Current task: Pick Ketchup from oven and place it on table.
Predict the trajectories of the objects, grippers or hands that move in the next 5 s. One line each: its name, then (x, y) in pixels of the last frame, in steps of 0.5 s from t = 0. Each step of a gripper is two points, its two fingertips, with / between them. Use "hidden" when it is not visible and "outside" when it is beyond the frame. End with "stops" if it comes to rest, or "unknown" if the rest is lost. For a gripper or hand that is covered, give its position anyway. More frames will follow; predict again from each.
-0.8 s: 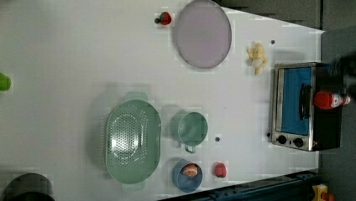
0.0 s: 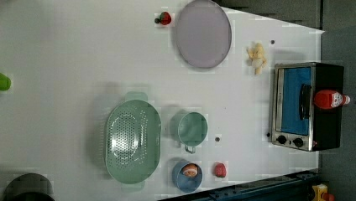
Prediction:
red ketchup bottle: (330, 100) (330, 100) (331, 100) (331, 100) (334, 100) (338, 100) hidden (285, 79) (268, 89) (247, 97) (247, 112)
black robot gripper: outside outside outside outside (330, 90)/(330, 111) (335, 92)/(335, 110) outside (267, 81)/(294, 97) (252, 89)/(275, 104) (235, 94)/(253, 109) (257, 82)/(272, 102)

